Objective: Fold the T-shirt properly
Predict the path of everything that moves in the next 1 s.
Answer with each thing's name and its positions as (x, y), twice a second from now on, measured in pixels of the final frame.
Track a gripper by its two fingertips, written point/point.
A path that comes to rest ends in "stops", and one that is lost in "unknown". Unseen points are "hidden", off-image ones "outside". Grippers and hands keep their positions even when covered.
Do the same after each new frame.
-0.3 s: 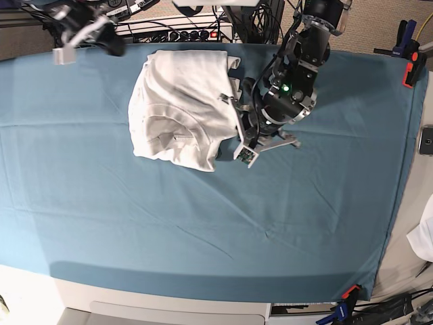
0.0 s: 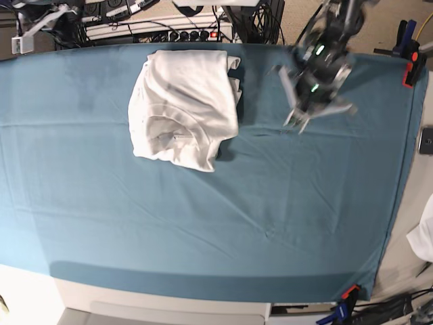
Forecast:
robot's left gripper: (304, 114)/(304, 114) (326, 0)/outside outside
robot's right gripper: (75, 33)/(74, 33) (68, 7)/(68, 7) (122, 7)/(122, 7)

